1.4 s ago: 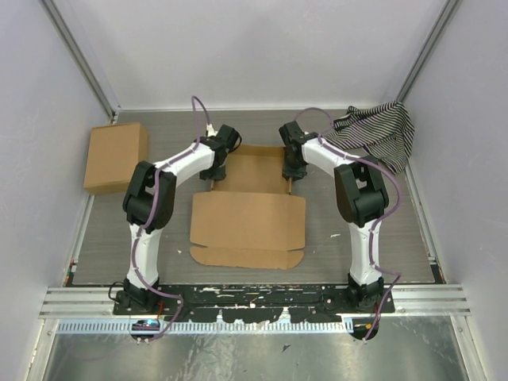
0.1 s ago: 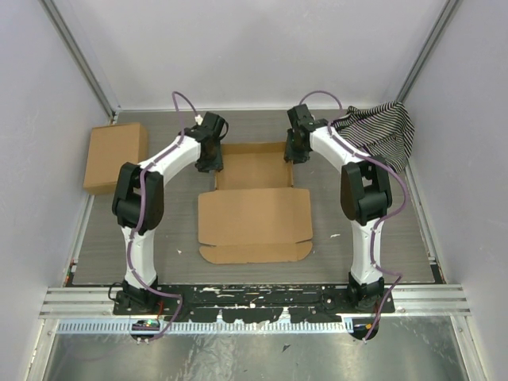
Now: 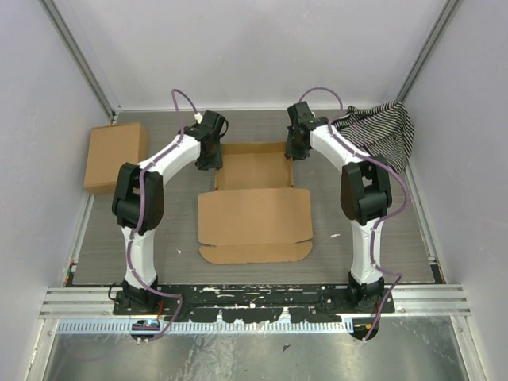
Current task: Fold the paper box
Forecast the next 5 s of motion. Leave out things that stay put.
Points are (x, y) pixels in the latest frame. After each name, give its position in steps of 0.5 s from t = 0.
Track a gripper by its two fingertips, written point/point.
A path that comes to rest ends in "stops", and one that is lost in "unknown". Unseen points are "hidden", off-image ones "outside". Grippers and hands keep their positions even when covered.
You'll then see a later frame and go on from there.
foldable cardboard box with lid: (255, 206) (250, 217) (246, 227) (244, 232) (244, 232) (243, 231) (226, 215) (213, 202) (214, 202) (226, 185) (246, 175)
closed cardboard box: (116, 158) (116, 158) (116, 158) (116, 158) (116, 158) (116, 158) (116, 158) (116, 158) (116, 158) (129, 139) (140, 132)
robot's left gripper: (207, 169)/(216, 168) (201, 164)/(210, 163) (196, 163)/(206, 161) (190, 161)/(201, 160) (177, 180)/(189, 179) (175, 184)/(186, 182) (181, 182)/(192, 180) (185, 184)/(196, 182) (184, 189)/(195, 187) (185, 201)/(196, 199) (186, 203)/(197, 201)
robot's right gripper: (289, 158)/(293, 159) (291, 159)/(292, 159) (298, 183)/(299, 183) (282, 170)/(302, 170) (257, 165)/(272, 158) (260, 175)/(271, 170) (292, 199)/(301, 199) (266, 211)/(289, 207) (251, 188)/(266, 181) (269, 190)/(270, 190) (287, 198)/(287, 198)

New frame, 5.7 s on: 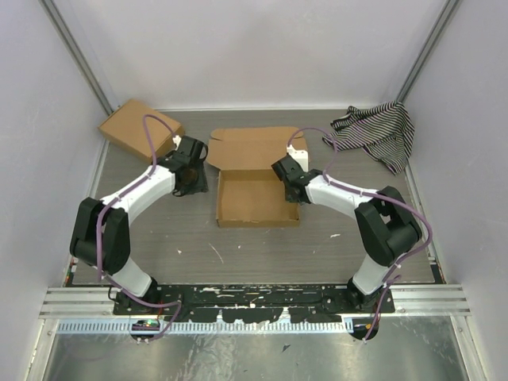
foldable cardboard box with lid: (258, 175) (255, 175) (252, 175) (247, 178) (245, 179) (245, 179) (246, 180) (246, 181) (245, 178) (245, 172) (250, 182)
robot's left gripper: (194, 192)/(204, 190) (203, 194)/(213, 192) (209, 193)/(218, 193) (209, 198)/(209, 198) (193, 188)/(216, 185) (188, 165)/(203, 159) (203, 161)/(205, 160) (205, 161)/(205, 161) (204, 158)/(204, 158) (205, 153)/(205, 153) (187, 141)/(200, 139)
robot's right gripper: (298, 197)/(298, 197) (295, 198)/(296, 198) (289, 203)/(295, 203) (287, 205)/(294, 204) (286, 170)/(308, 172) (290, 152)/(305, 157) (283, 152)/(287, 153) (281, 154)/(291, 156) (288, 142)/(299, 144) (287, 141)/(287, 140) (294, 148)/(294, 148)

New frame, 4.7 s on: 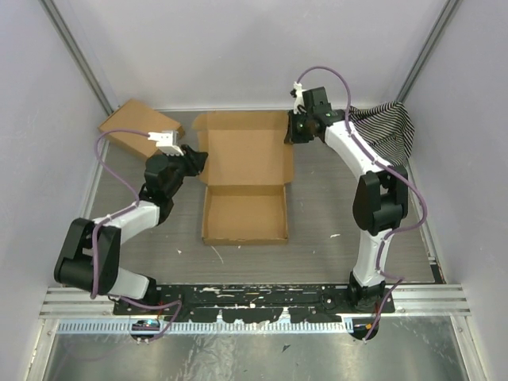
foldable cardboard box with lid: (245, 175) (254, 187) (254, 189) (253, 191) (252, 194) (254, 207) (254, 208) (253, 209) (252, 209) (259, 198) (262, 196)
robot's left gripper: (199, 152)/(206, 152) (186, 135)/(199, 133) (191, 157)/(203, 157) (196, 157)/(204, 156) (205, 148)/(205, 148) (202, 152)/(210, 152) (192, 169)/(202, 166) (203, 177)/(208, 175) (215, 174)/(215, 174) (208, 153)/(213, 152) (200, 171)/(207, 169)
robot's right gripper: (287, 141)/(287, 141) (296, 152)/(296, 152) (296, 151)/(296, 151) (295, 153)/(295, 153) (293, 150)/(296, 149) (291, 155)/(299, 154) (291, 158)/(305, 160) (286, 166)/(293, 167) (287, 167)/(287, 167) (292, 152)/(292, 152) (300, 155)/(300, 155)

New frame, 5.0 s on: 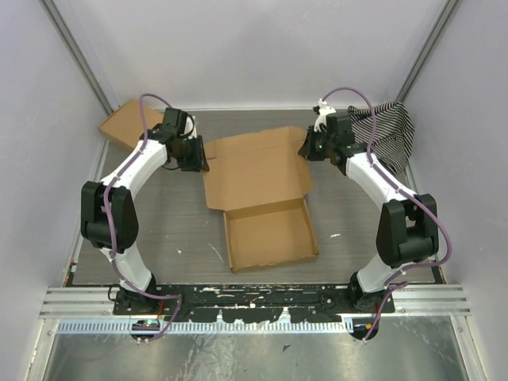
foldable cardboard box with lid: (263, 196) (263, 196) (261, 194) (260, 194) (256, 196) (256, 189) (256, 184) (255, 182) (255, 174) (257, 154) (258, 161)
robot's left gripper: (200, 170)/(207, 169) (208, 166)/(210, 166) (212, 164)/(214, 164) (214, 161)/(214, 161) (215, 154)/(215, 154) (211, 152)/(211, 152) (211, 143)/(211, 143) (211, 143)/(211, 143) (214, 137)/(214, 137) (218, 118)/(218, 118) (217, 133)/(219, 133)
robot's right gripper: (300, 153)/(300, 153) (300, 152)/(300, 152) (299, 151)/(299, 151) (297, 151)/(297, 151) (294, 150)/(297, 150) (295, 153)/(306, 152) (300, 147)/(312, 145) (300, 148)/(313, 146) (298, 143)/(298, 143) (302, 118)/(302, 118) (301, 131)/(301, 131)

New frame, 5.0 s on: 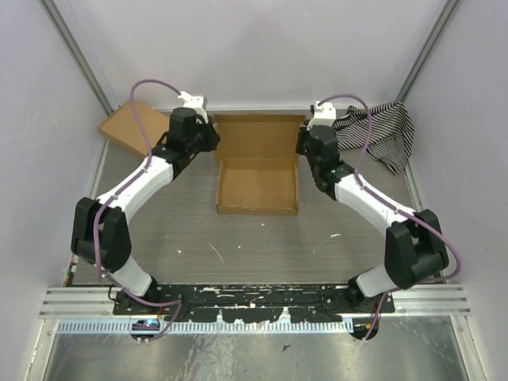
foldable cardboard box with lid: (258, 163) (255, 179) (256, 191) (255, 193) (254, 202) (250, 209) (246, 212) (247, 210) (250, 206) (259, 192) (263, 181)
robot's left gripper: (216, 137)/(218, 137) (211, 154)/(213, 154) (210, 163)/(210, 163) (209, 166)/(209, 166) (213, 170)/(213, 170) (210, 176)/(210, 176) (208, 180)/(208, 180) (209, 175)/(209, 175) (210, 175)/(210, 175) (216, 168)/(216, 168) (219, 162)/(219, 162)
robot's right gripper: (301, 133)/(301, 133) (296, 147)/(296, 147) (298, 160)/(298, 160) (301, 169)/(323, 173) (315, 172)/(323, 172) (303, 196)/(319, 197) (304, 201)/(315, 201) (298, 208)/(311, 206) (301, 198)/(304, 198) (296, 173)/(296, 173) (293, 164)/(294, 164)

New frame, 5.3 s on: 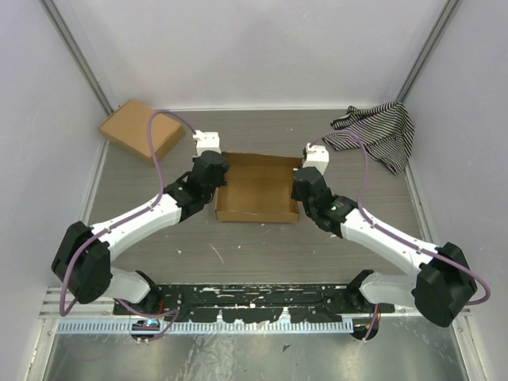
foldable cardboard box with lid: (259, 187) (257, 192) (256, 198) (256, 200) (255, 200) (253, 190) (252, 182) stops
robot's left gripper: (217, 168)/(217, 168) (202, 189)/(214, 189) (181, 197)/(196, 195) (201, 193)/(218, 190) (213, 195)/(228, 193) (218, 182)/(232, 179) (207, 166)/(224, 163) (202, 202)/(217, 198) (206, 199)/(221, 195) (209, 203)/(225, 201) (212, 206)/(223, 205)
robot's right gripper: (297, 181)/(297, 181) (295, 202)/(307, 202) (305, 207)/(321, 207) (292, 193)/(312, 197) (281, 197)/(298, 202) (278, 176)/(292, 180) (283, 159)/(301, 165) (284, 198)/(303, 201) (283, 200)/(302, 201) (280, 202)/(298, 202) (279, 205)/(292, 205)

